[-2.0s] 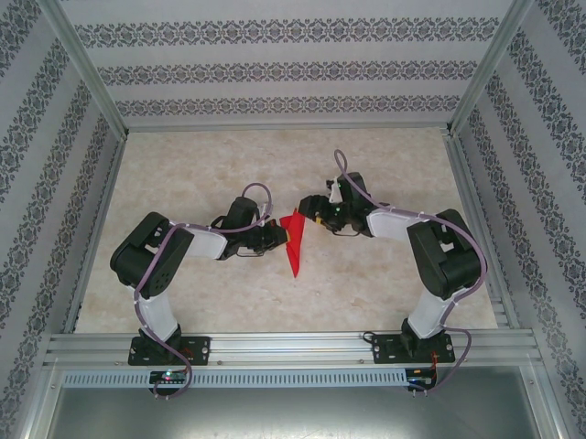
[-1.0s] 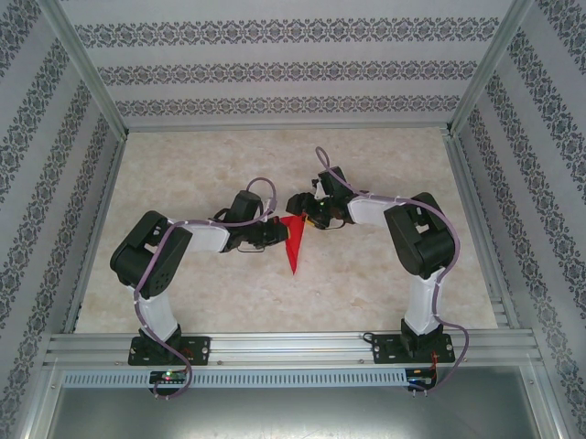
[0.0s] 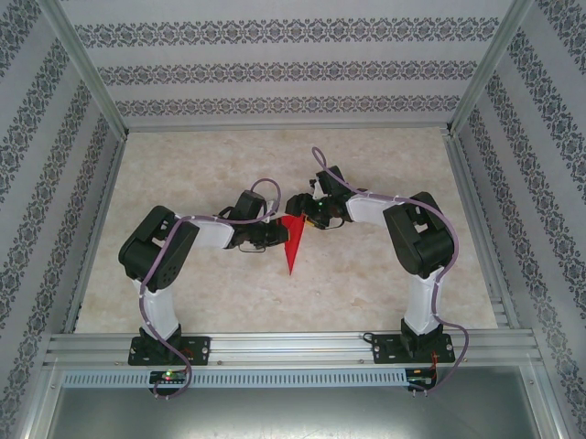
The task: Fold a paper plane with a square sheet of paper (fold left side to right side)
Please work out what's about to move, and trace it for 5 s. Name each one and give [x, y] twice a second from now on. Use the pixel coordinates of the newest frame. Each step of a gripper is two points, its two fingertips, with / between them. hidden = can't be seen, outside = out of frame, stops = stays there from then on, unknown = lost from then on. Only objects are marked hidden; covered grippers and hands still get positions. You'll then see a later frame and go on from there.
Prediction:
robot's left gripper: [288, 238]/[289, 238] [288, 238]/[289, 238] [288, 238]/[289, 238] [288, 238]/[288, 238] [287, 238]/[287, 238] [286, 238]/[287, 238] [280, 231]/[285, 230] [299, 245]/[302, 244] [297, 252]/[300, 252] [295, 262]/[298, 261] [297, 264]/[300, 263]
robot's right gripper: [288, 213]/[303, 221] [288, 212]/[304, 220] [302, 217]/[306, 219] [296, 228]/[296, 228] stops

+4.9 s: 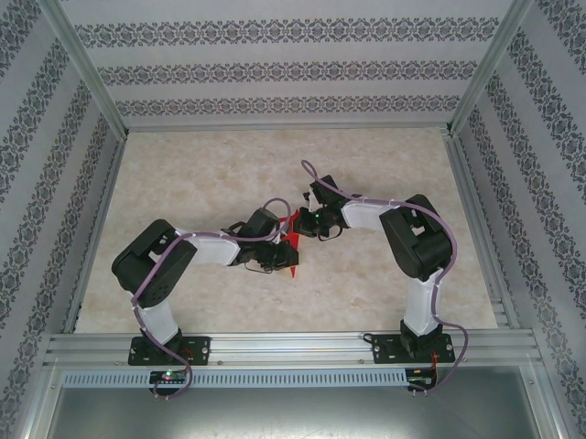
robot's right gripper: [295, 232]/[295, 232] [297, 231]/[297, 231] [292, 233]/[292, 233] [288, 233]/[288, 233] [287, 230]/[287, 230] [288, 220]/[288, 220] [292, 202]/[292, 202] [305, 194]/[305, 194] [285, 232]/[285, 232] stops

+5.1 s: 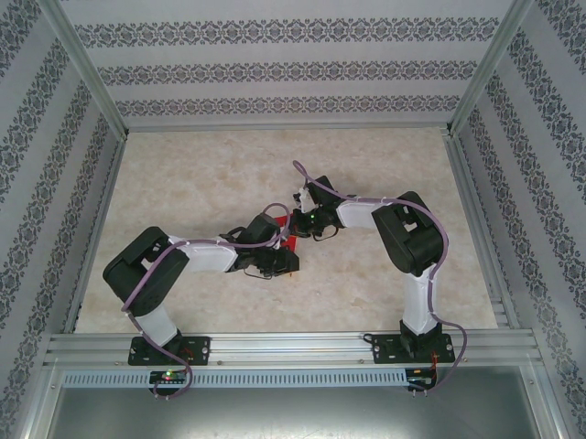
robot's left gripper: [296, 270]/[299, 269] [294, 274]/[298, 273] [297, 276]/[300, 275] [299, 264]/[302, 264] [302, 262]/[305, 261] [297, 268]/[300, 268] [294, 268]/[298, 268] [241, 230]/[258, 226] [232, 231]/[250, 228] stops
robot's right gripper: [286, 233]/[286, 233] [286, 233]/[286, 233] [287, 234]/[287, 234] [287, 234]/[287, 234] [289, 232]/[289, 232] [289, 232]/[289, 232] [284, 220]/[289, 221] [289, 212]/[309, 212] [302, 244]/[304, 243] [299, 239]/[299, 239] [320, 246]/[331, 246]

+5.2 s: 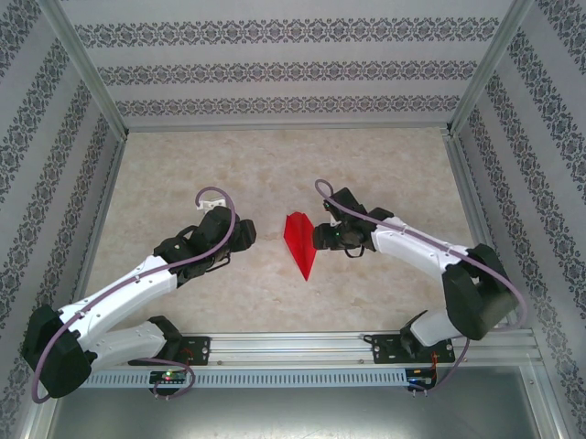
red paper plane: [300, 242] [300, 242] [305, 226] [310, 210] [314, 197] stops
robot's left gripper: [228, 232]/[249, 228] [222, 232]/[254, 227] [223, 232]/[255, 227] [223, 227]/[257, 224] [223, 228]/[257, 226] [223, 228]/[257, 226] [202, 217]/[235, 209] [164, 208]/[200, 198] [164, 216]/[197, 213] [167, 209]/[199, 207] [169, 208]/[201, 207]
robot's right gripper: [318, 241]/[334, 241] [295, 257]/[314, 253] [302, 257]/[308, 256] [312, 214]/[312, 214] [316, 210]/[318, 210] [314, 212]/[323, 211] [325, 202]/[349, 199] [387, 203]/[421, 210] [386, 208]/[417, 214] [381, 201]/[412, 203] [381, 200]/[411, 201]

